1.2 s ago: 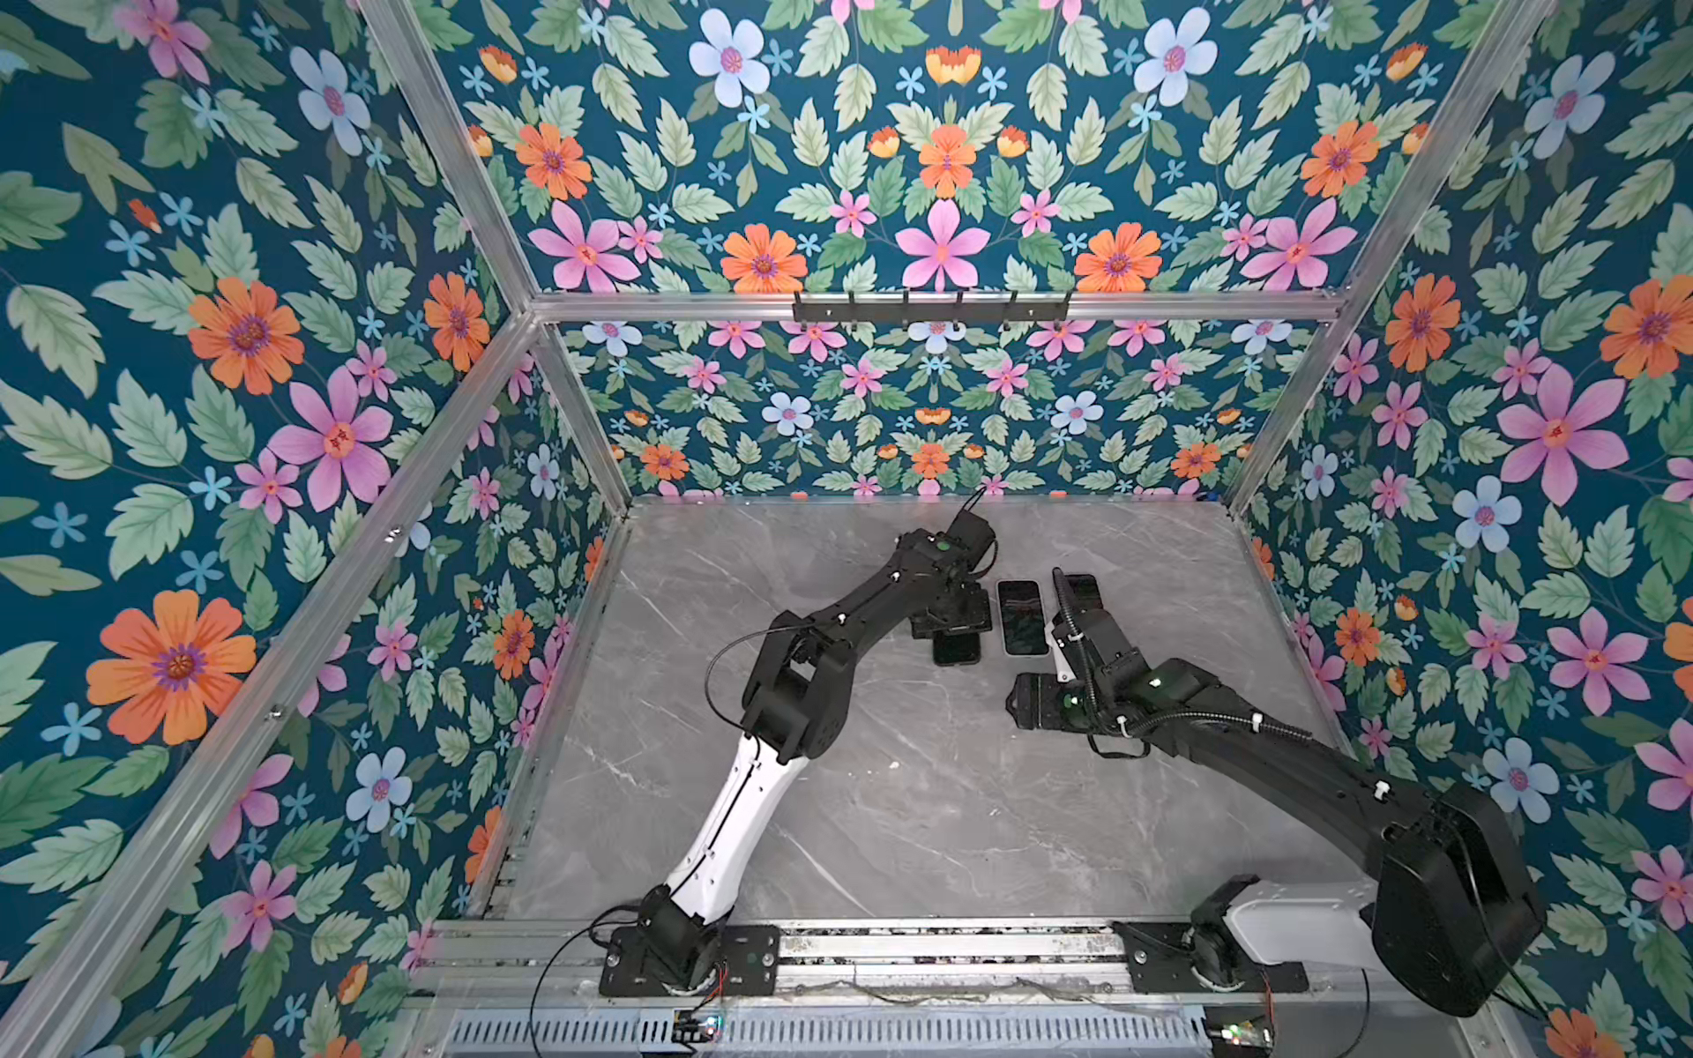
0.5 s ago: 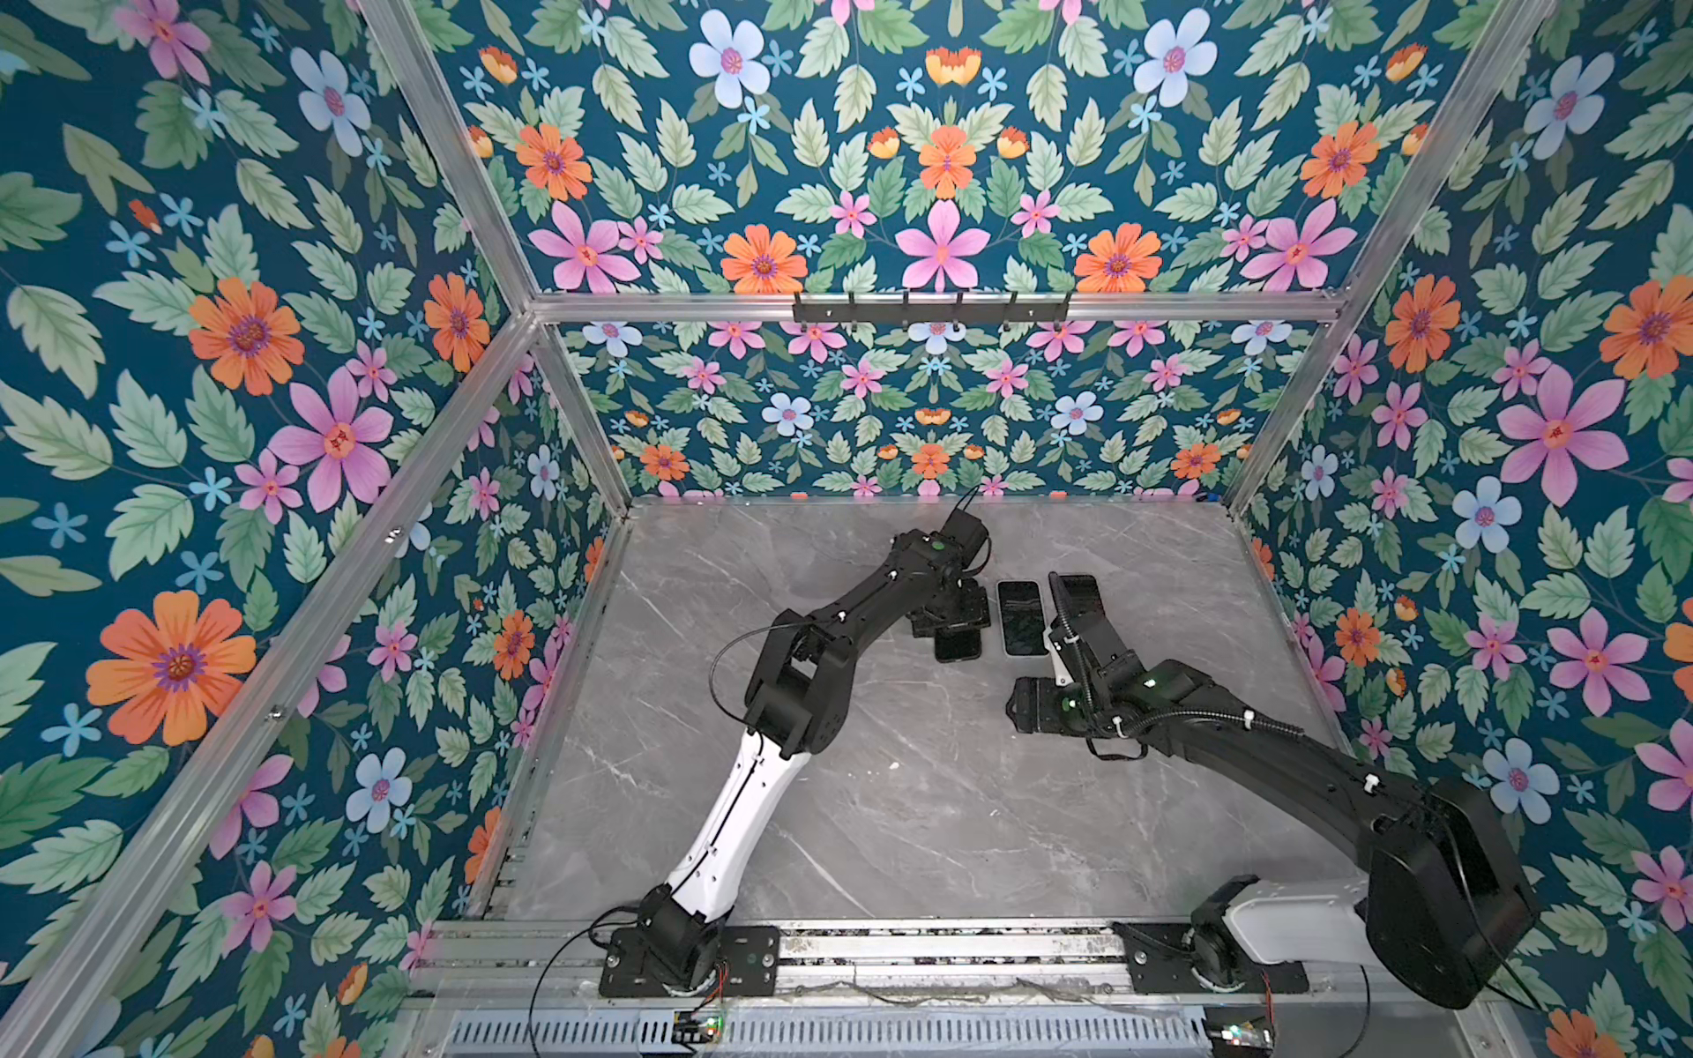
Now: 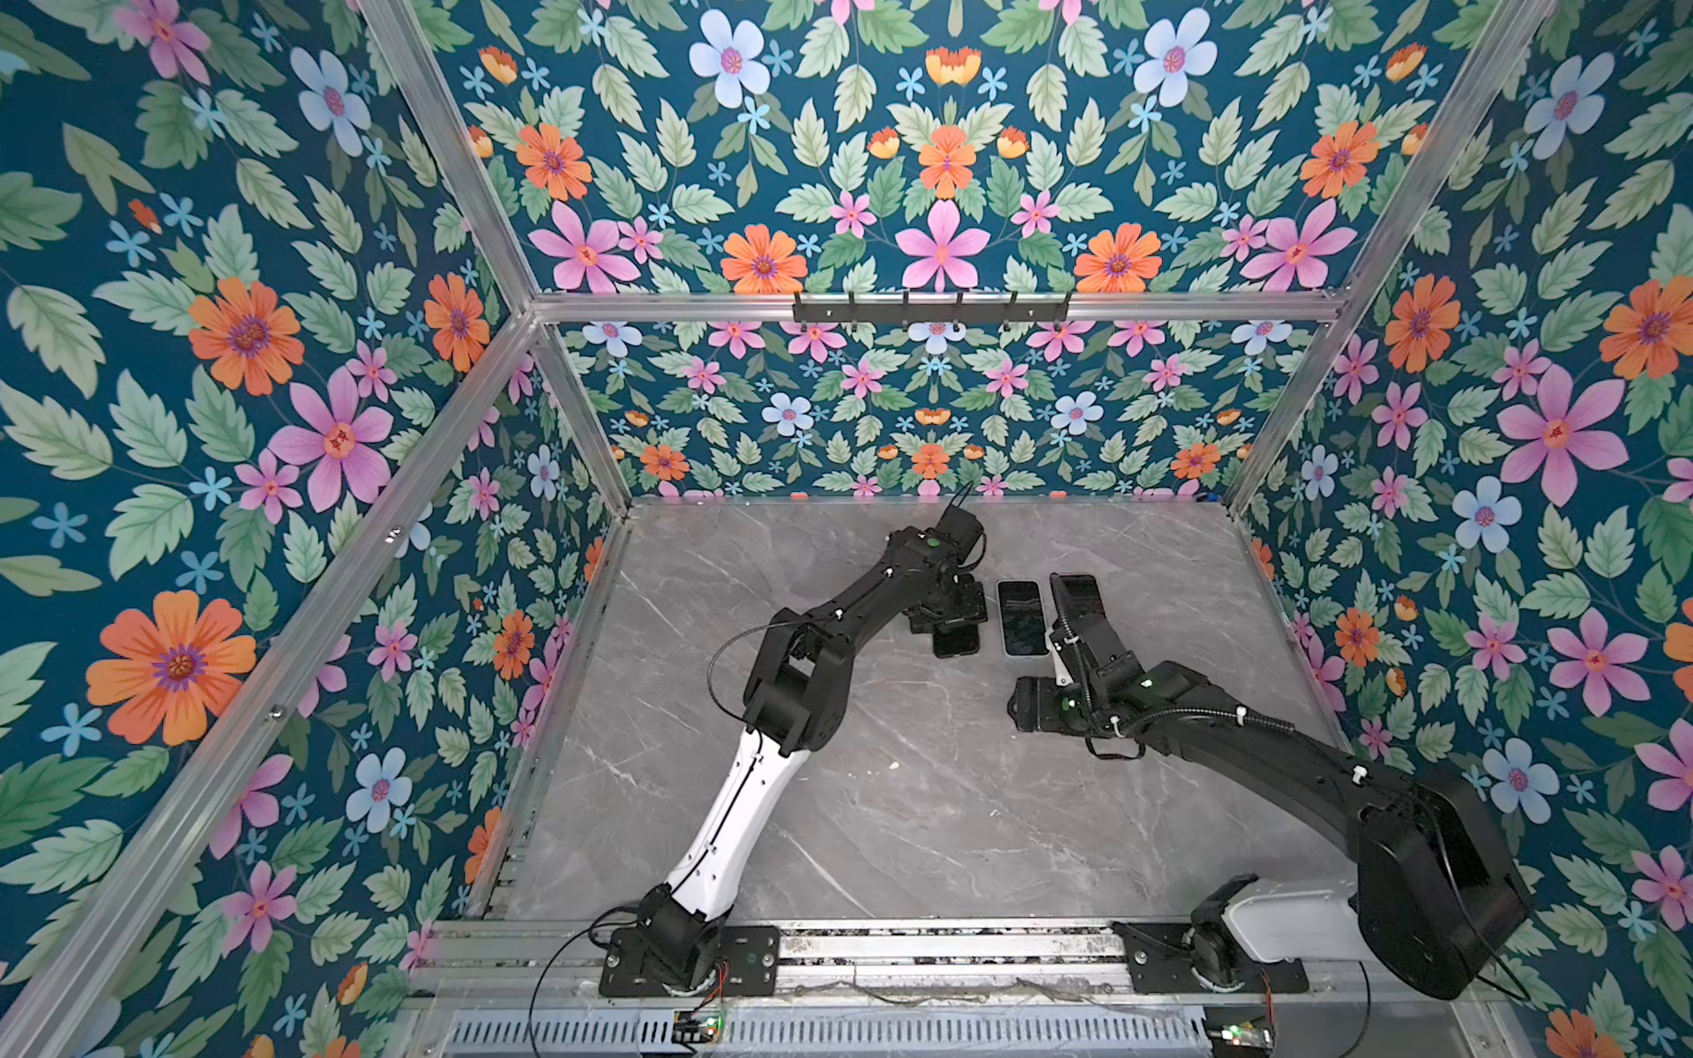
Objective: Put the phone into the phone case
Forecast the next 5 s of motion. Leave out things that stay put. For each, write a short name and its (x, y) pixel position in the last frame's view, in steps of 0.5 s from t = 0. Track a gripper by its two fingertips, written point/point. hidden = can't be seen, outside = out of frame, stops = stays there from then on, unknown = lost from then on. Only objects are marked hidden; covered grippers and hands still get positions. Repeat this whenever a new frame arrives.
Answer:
black smartphone: (952, 619) (967, 621) (974, 620) (976, 619) (982, 621) stops
robot's left gripper: (937, 628)/(978, 621) (954, 630)/(995, 622) (953, 628)/(994, 620) (954, 625)/(998, 615) (961, 625)/(1004, 616) (969, 626)/(1011, 616) (975, 624)/(1016, 614) (939, 604)/(987, 598) (844, 617)/(903, 622) (793, 641)/(828, 646) (655, 667)/(700, 654)
robot's right gripper: (1010, 709)/(1060, 714) (1036, 707)/(1084, 719) (1034, 705)/(1080, 717) (1034, 705)/(1080, 718) (1034, 704)/(1081, 717) (1034, 704)/(1081, 717) (1035, 706)/(1082, 719) (1055, 659)/(1108, 668) (1092, 680)/(1148, 669) (1118, 662)/(1182, 660) (1114, 654)/(1174, 653)

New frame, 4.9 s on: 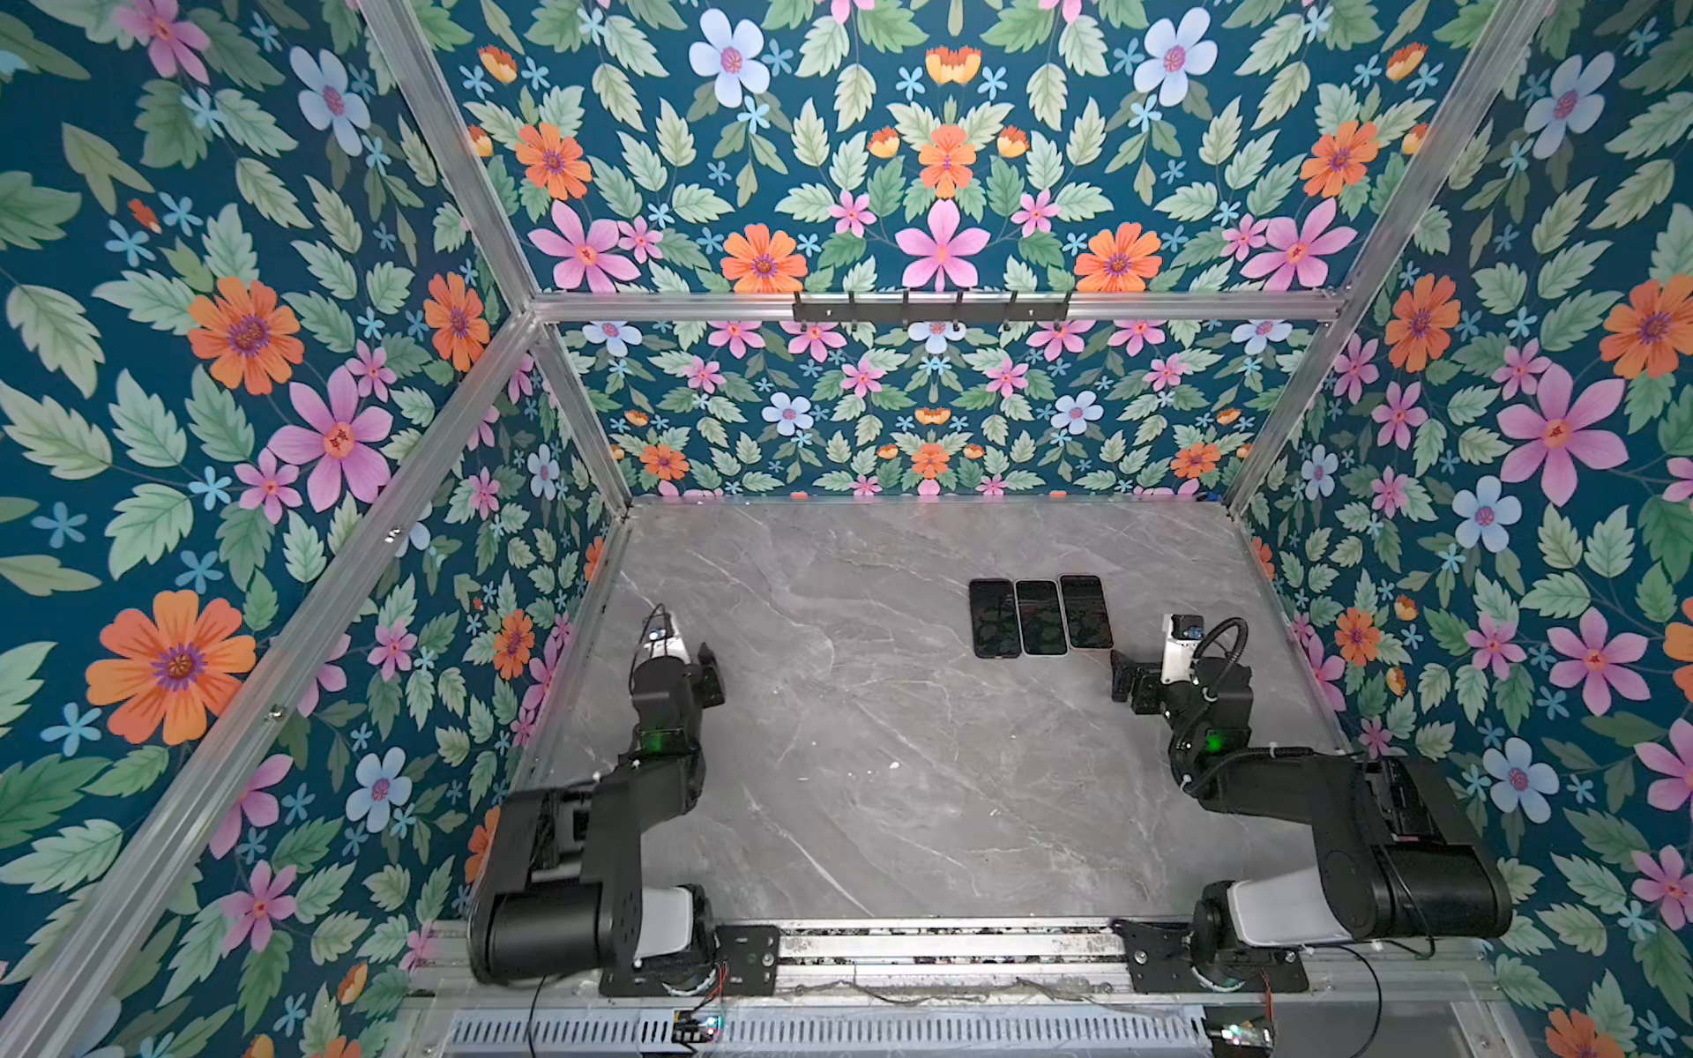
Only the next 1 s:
robot's left gripper: (664, 657)/(700, 648) (673, 641)/(735, 636) (674, 637)/(736, 632)

